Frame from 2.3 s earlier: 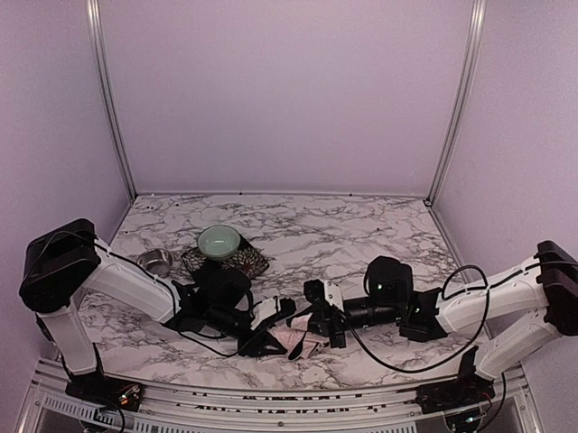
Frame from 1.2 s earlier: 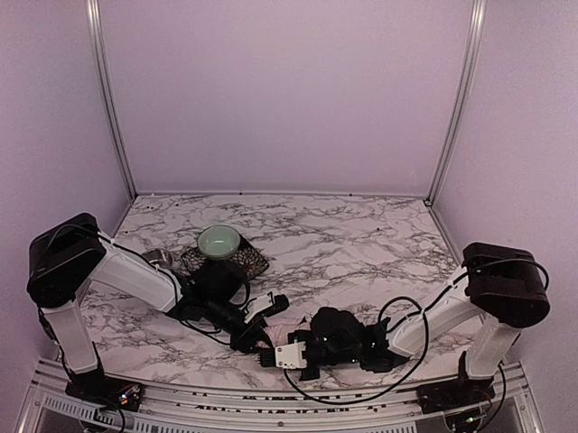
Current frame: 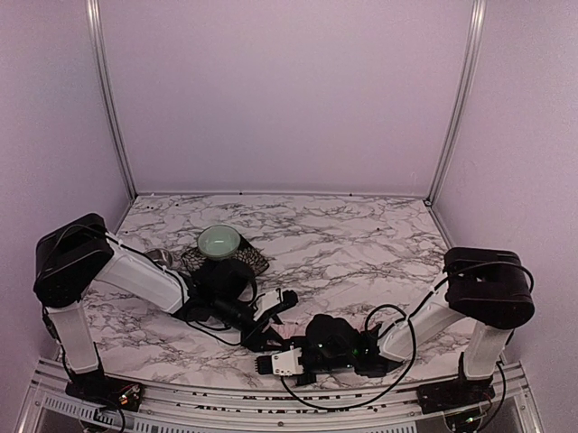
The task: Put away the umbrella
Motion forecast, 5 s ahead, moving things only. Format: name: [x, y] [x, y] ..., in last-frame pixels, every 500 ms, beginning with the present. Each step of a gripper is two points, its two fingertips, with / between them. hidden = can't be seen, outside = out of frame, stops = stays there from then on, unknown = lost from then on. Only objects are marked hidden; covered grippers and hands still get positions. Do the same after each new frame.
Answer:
pink folding umbrella: [309, 333] [316, 334] [318, 327] [316, 321] [316, 321] [315, 322] [313, 316] [311, 296] [308, 280] [308, 280] [300, 315]
robot's left gripper: [285, 332]/[287, 348] [289, 331]/[290, 340] [286, 323]/[287, 332] [284, 320]/[285, 329] [284, 321]/[284, 331] [284, 322]/[284, 331] [271, 310]/[276, 337] [254, 304]/[260, 323] [273, 305]/[277, 322] [277, 316]/[277, 316] [282, 307]/[282, 307]
robot's right gripper: [268, 366]/[268, 366] [270, 377]/[268, 360] [279, 377]/[275, 336] [308, 325]/[316, 291] [296, 330]/[300, 301] [294, 337]/[295, 323] [295, 334]/[296, 323] [300, 300]/[304, 289] [300, 288]/[303, 276] [302, 288]/[303, 275] [304, 333]/[298, 316]

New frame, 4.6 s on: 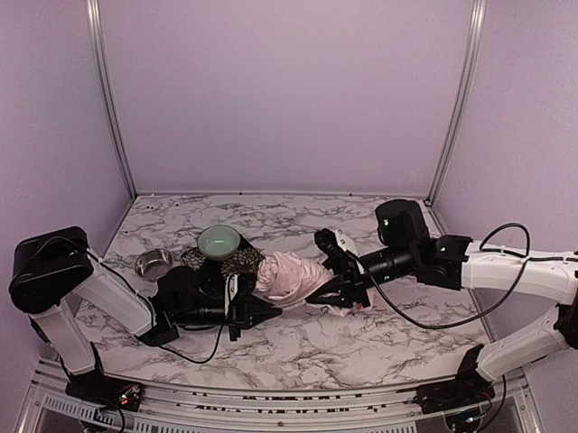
pink folding umbrella: [309, 284] [297, 326] [285, 351] [278, 355] [278, 357] [281, 357] [282, 357] [283, 356] [291, 359] [295, 367] [295, 371]
robot's left gripper: [280, 311]/[280, 311] [284, 307]/[284, 307] [269, 333]/[269, 333] [262, 269]/[272, 291] [229, 289]/[236, 310] [242, 352]/[241, 382] [253, 349]/[250, 383] [259, 352]/[259, 370] [264, 359]/[263, 369] [267, 363]/[265, 374] [265, 367]/[262, 378]
robot's right gripper: [307, 297]/[305, 283] [297, 344]/[293, 327] [279, 372]/[275, 358] [269, 374]/[266, 360] [271, 372]/[269, 359] [276, 374]/[274, 361] [278, 374]/[275, 362] [279, 373]/[278, 362] [287, 371]/[286, 353] [303, 308]/[314, 290] [302, 341]/[310, 331]

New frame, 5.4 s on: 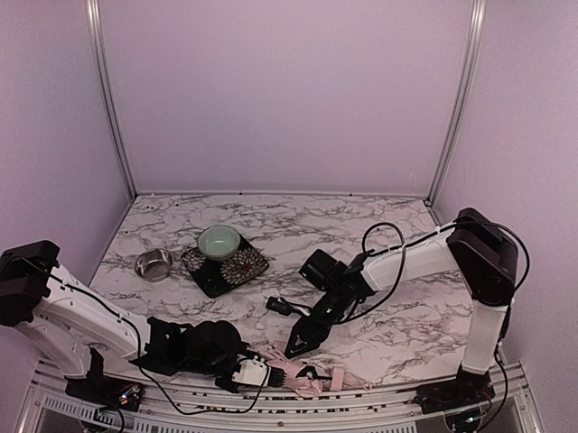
pink folding umbrella: [294, 373] [294, 372] [290, 361] [279, 314] [276, 276] [275, 258] [284, 211] [287, 197] [288, 197] [291, 195] [309, 209]
robot's left gripper: [265, 367]/[262, 378] [265, 367]/[263, 378] [261, 356]/[260, 367] [246, 321]/[250, 330] [245, 282]/[249, 292] [247, 264]/[253, 274] [254, 220]/[259, 232] [256, 202]/[260, 215] [256, 204]/[260, 217] [253, 195]/[260, 208] [281, 201]/[287, 214]
robot's right gripper: [287, 356]/[292, 350] [292, 337]/[292, 337] [300, 307]/[300, 306] [316, 295]/[318, 288] [304, 305]/[306, 292] [320, 305]/[323, 283] [313, 301]/[316, 266] [305, 303]/[304, 287] [304, 298]/[304, 298] [293, 335]/[293, 335] [287, 330]/[287, 330]

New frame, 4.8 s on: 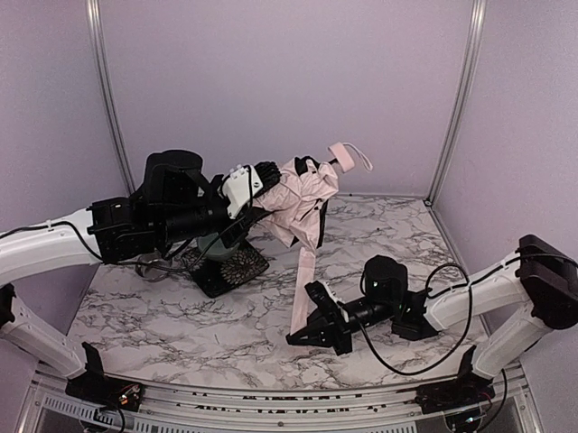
pink folding umbrella: [296, 196] [334, 236] [331, 269] [327, 302] [322, 291] [310, 307] [303, 315] [300, 313] [297, 313] [300, 310] [304, 308]
robot's left gripper: [264, 195]/[270, 207] [301, 244]/[302, 260] [306, 307]/[303, 321] [301, 308]/[301, 319] [297, 298]/[299, 305] [286, 310]/[289, 315] [276, 323]/[280, 327] [276, 322]/[280, 327] [275, 320]/[282, 333] [279, 315]/[286, 330] [283, 316]/[286, 323]
robot's right gripper: [288, 341]/[288, 341] [293, 265]/[293, 265] [302, 205]/[302, 205] [307, 229]/[307, 229] [296, 283]/[296, 283] [291, 318]/[291, 318] [292, 350]/[292, 350] [284, 345]/[284, 345] [279, 339]/[279, 339] [279, 337]/[279, 336] [281, 334]/[281, 334]

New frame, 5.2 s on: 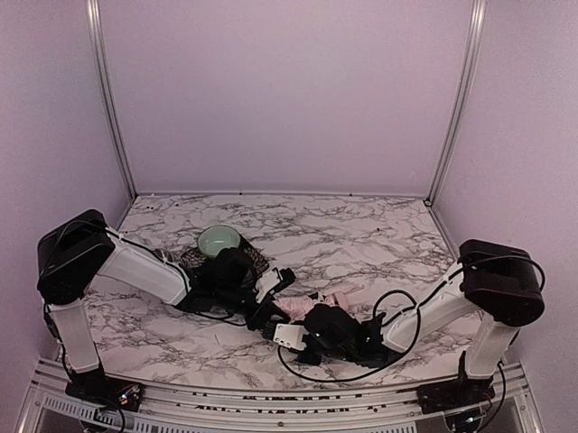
pink folding umbrella: [305, 307] [309, 311] [313, 315] [314, 319] [312, 321] [310, 320] [311, 318] [311, 304] [310, 282] [312, 275] [309, 270]
robot's left gripper: [283, 313]/[286, 320] [283, 311]/[286, 318] [282, 314]/[284, 322] [281, 317]/[282, 326] [282, 320]/[282, 329] [281, 319]/[282, 328] [271, 306]/[275, 332] [251, 295]/[261, 317] [241, 287]/[264, 306] [271, 267]/[296, 282] [267, 267]/[294, 284]
robot's right gripper: [283, 340]/[285, 330] [297, 363]/[299, 327] [300, 334]/[300, 293] [298, 336]/[295, 306] [294, 336]/[292, 311] [293, 328]/[292, 317] [292, 326]/[292, 315] [298, 314]/[300, 302] [294, 280]/[300, 269] [300, 273]/[308, 264] [293, 268]/[302, 260]

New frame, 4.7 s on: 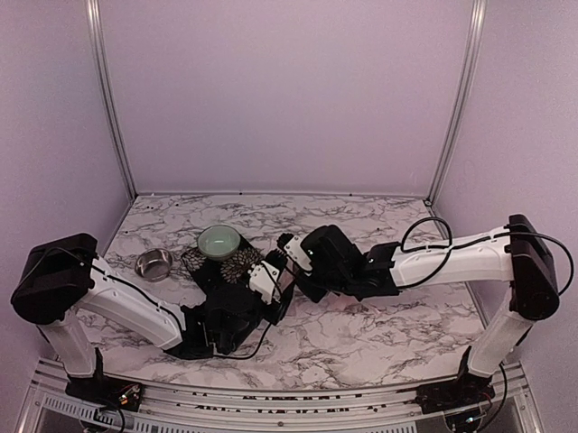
pink folding umbrella: [312, 275] [308, 267] [303, 260] [303, 257] [303, 254] [303, 253] [309, 253] [316, 254] [325, 267] [325, 265] [320, 261]
robot's left gripper: [271, 267]/[294, 281] [267, 267]/[294, 283] [254, 261]/[273, 270] [253, 263]/[276, 276] [270, 257]/[298, 273] [253, 256]/[270, 263] [281, 270]/[281, 270] [288, 286]/[288, 286] [285, 298]/[288, 306] [271, 300]/[282, 320] [282, 292]/[291, 312]
robot's right gripper: [298, 276]/[306, 267] [290, 264]/[299, 255] [290, 263]/[298, 255] [291, 261]/[300, 252] [292, 258]/[301, 250] [293, 255]/[302, 247] [302, 256]/[310, 248] [311, 259]/[316, 249] [319, 271]/[323, 260] [319, 272]/[324, 260] [314, 265]/[317, 252]

